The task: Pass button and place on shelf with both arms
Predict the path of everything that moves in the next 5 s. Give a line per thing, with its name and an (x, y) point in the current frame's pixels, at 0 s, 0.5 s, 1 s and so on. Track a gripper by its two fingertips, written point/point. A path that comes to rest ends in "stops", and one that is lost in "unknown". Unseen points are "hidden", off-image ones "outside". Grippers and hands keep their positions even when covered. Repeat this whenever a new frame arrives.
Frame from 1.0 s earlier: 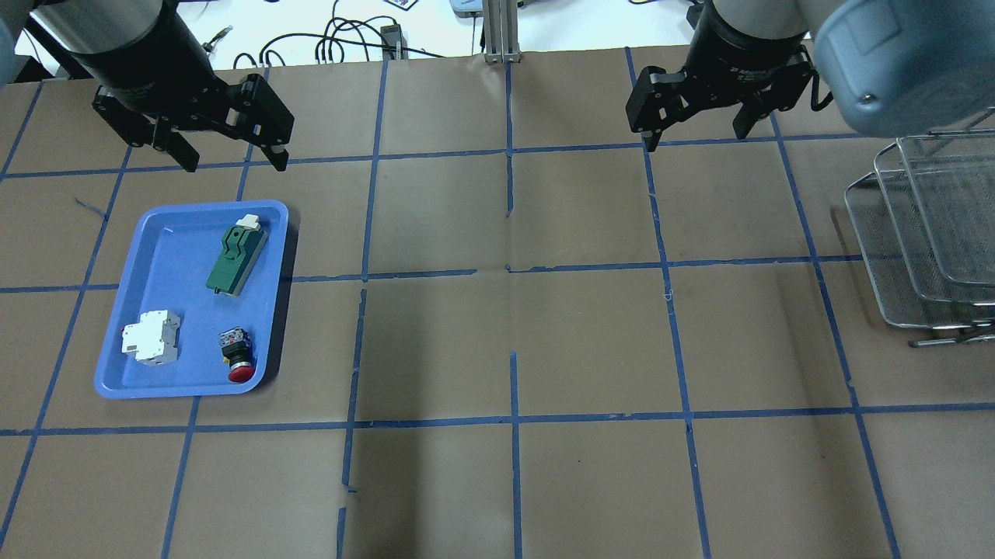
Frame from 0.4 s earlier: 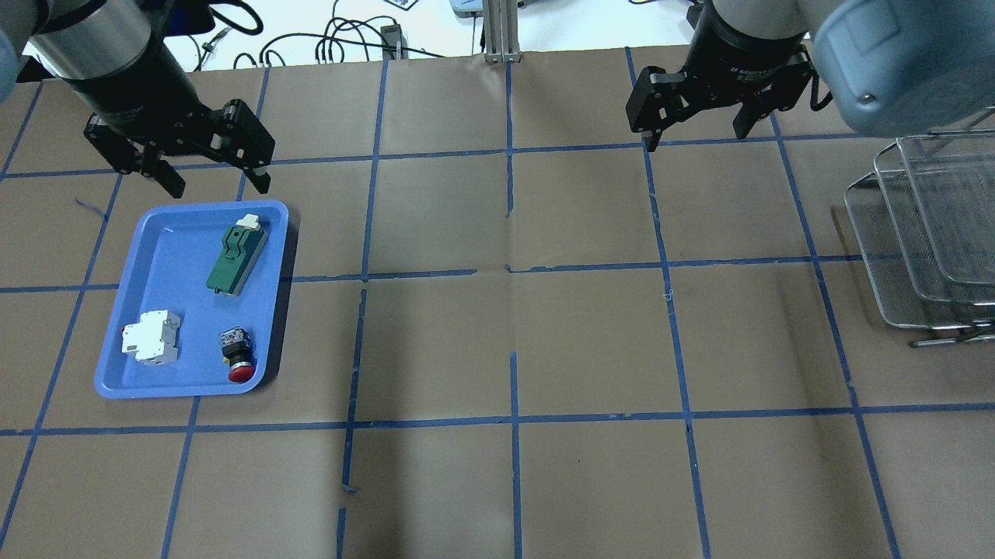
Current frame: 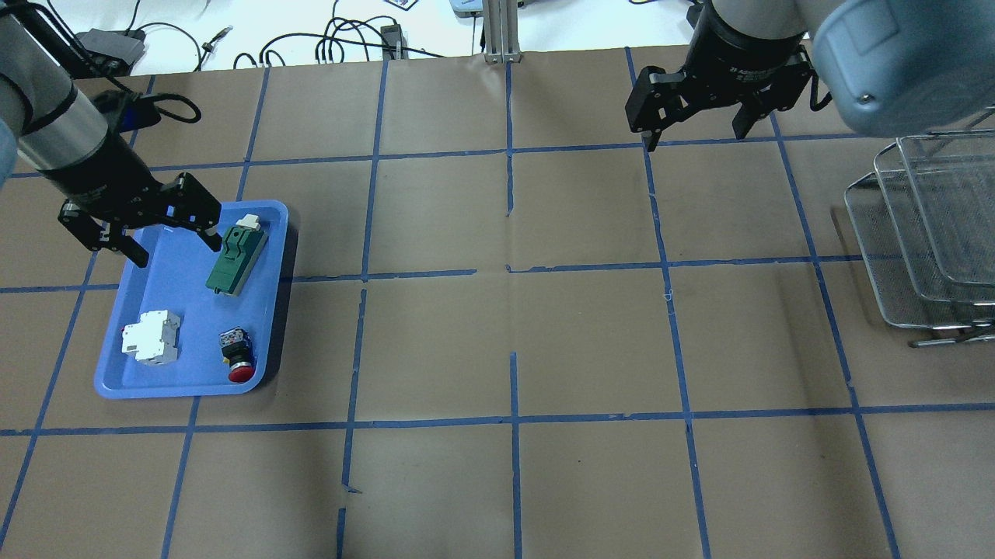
red-capped push button: (236, 354) (236, 354) (236, 354) (236, 354) (236, 354) (222, 337) (231, 287) (347, 254) (490, 236) (540, 238) (569, 232)
robot's left gripper: (151, 263)/(219, 249) (181, 314)/(238, 302) (195, 333)/(249, 322) (200, 342)/(252, 330) (217, 356)/(252, 348) (213, 340)/(238, 334) (210, 290)/(236, 279) (338, 264)/(361, 245) (479, 252)/(494, 225) (531, 258)/(543, 230) (562, 252)/(572, 223)
robot's right gripper: (653, 144)/(734, 133) (653, 144)/(735, 133) (665, 142)/(746, 128) (700, 128)/(783, 117) (810, 106)/(898, 98) (861, 116)/(938, 121) (797, 125)/(851, 149) (731, 125)/(769, 163) (669, 119)/(701, 165) (657, 105)/(684, 156) (644, 170)/(668, 219)

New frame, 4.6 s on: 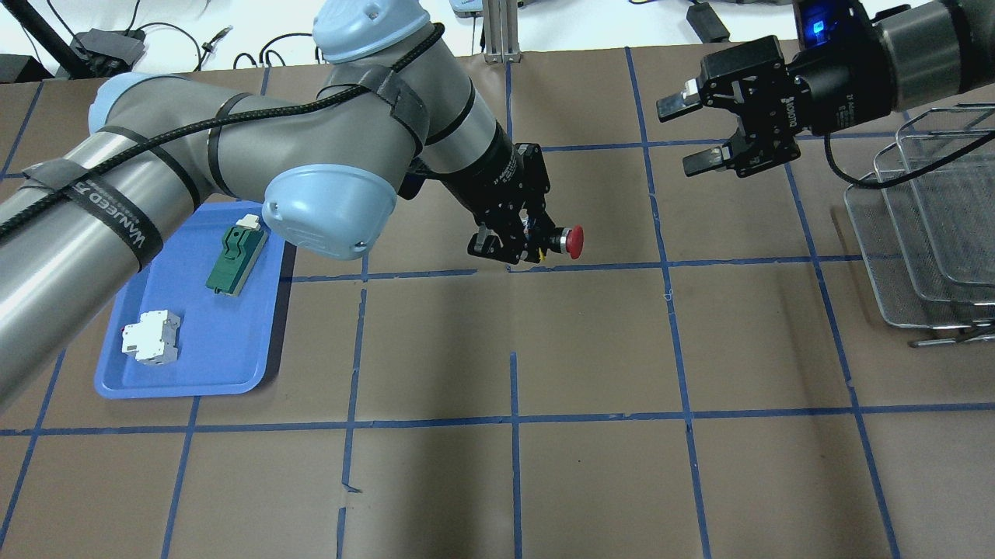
red-capped push button: (550, 239) (575, 230) (599, 221) (614, 215) (614, 214) (614, 214) (613, 213) (667, 205) (747, 196) (896, 191) (986, 202)
robot's left gripper: (535, 259)/(547, 231) (573, 246)/(582, 217) (598, 240)/(606, 210) (599, 239)/(608, 208) (599, 238)/(607, 208) (599, 237)/(607, 207) (591, 245)/(607, 189) (558, 239)/(583, 169) (406, 237)/(455, 177) (244, 232)/(317, 204) (206, 200)/(283, 193)
robot's right gripper: (657, 115)/(682, 166) (637, 192)/(660, 240) (627, 220)/(651, 265) (629, 200)/(651, 244) (628, 203)/(649, 243) (624, 214)/(635, 233) (624, 212)/(635, 231) (642, 200)/(655, 217) (757, 199)/(782, 200) (914, 186)/(949, 176) outside

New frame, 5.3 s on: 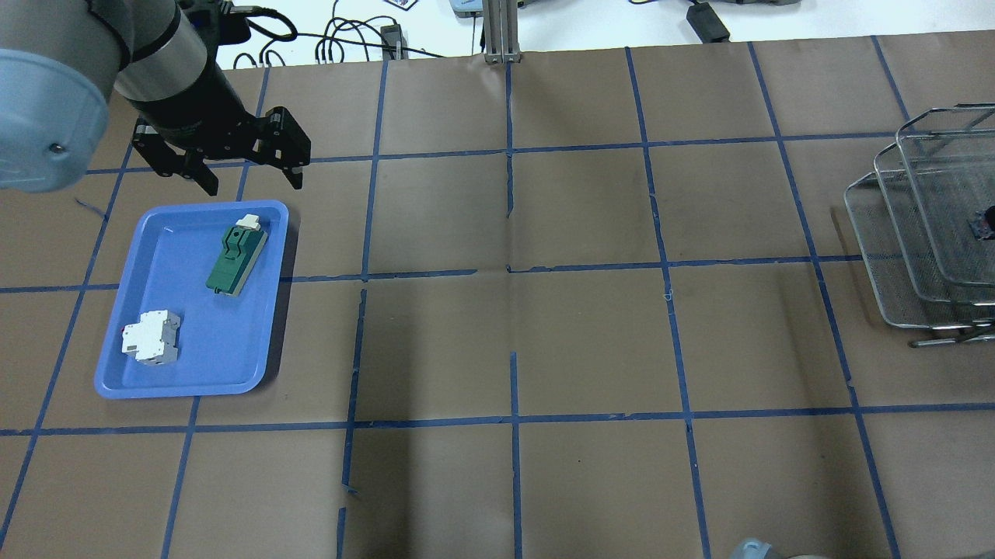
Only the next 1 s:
robot's right gripper: outside outside (895, 131)/(973, 115)

